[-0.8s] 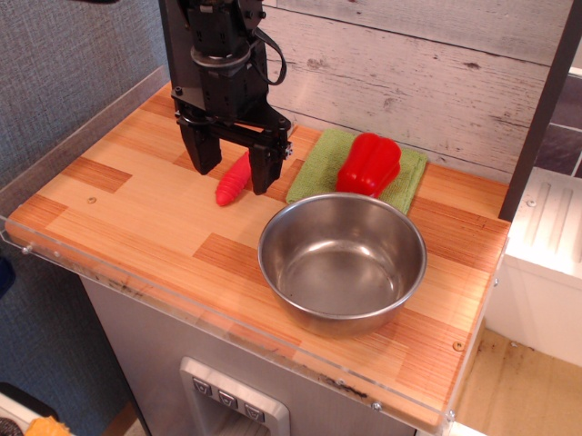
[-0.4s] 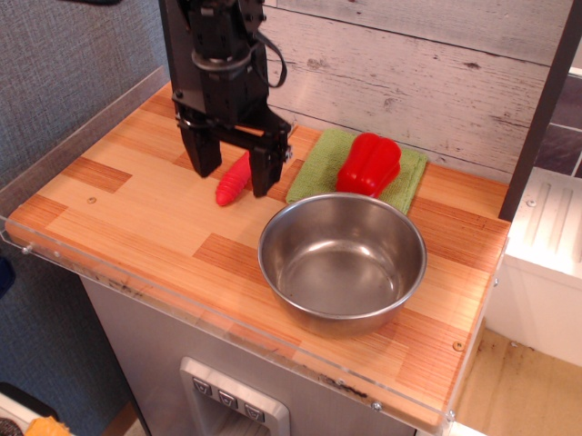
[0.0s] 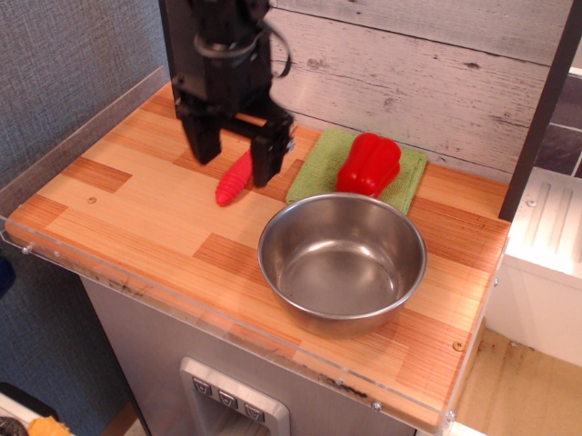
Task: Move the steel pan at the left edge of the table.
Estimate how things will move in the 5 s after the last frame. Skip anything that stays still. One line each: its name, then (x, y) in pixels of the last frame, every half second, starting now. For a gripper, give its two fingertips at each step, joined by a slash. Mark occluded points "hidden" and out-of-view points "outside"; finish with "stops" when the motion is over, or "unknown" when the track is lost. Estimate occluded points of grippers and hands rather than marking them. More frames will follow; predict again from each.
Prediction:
steel pan: (342, 263) (336, 260) (329, 256) (323, 253) (322, 253) (323, 253) (339, 245) (344, 222) (236, 177) (122, 177) (108, 166)
black robot gripper: (206, 161)/(262, 183) (243, 198)/(296, 225) (279, 235)/(331, 266) (291, 228)/(343, 262) (346, 235)/(397, 279) (372, 268)/(421, 318) (382, 282)/(413, 312) (388, 270)/(400, 280) (299, 219)/(312, 228) (182, 201)/(194, 206) (163, 183)/(174, 187)

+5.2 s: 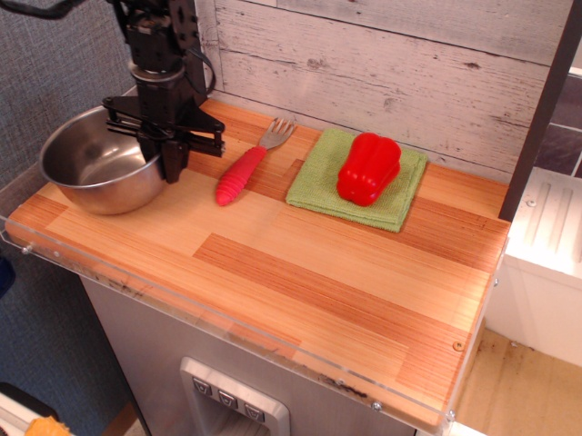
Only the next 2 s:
steel pan: (106, 160) (127, 152) (137, 147) stops
black robot gripper: (161, 176)/(172, 181) (180, 175)/(192, 180) (191, 175)/(202, 180) (160, 127)/(209, 137) (207, 142)/(266, 162)

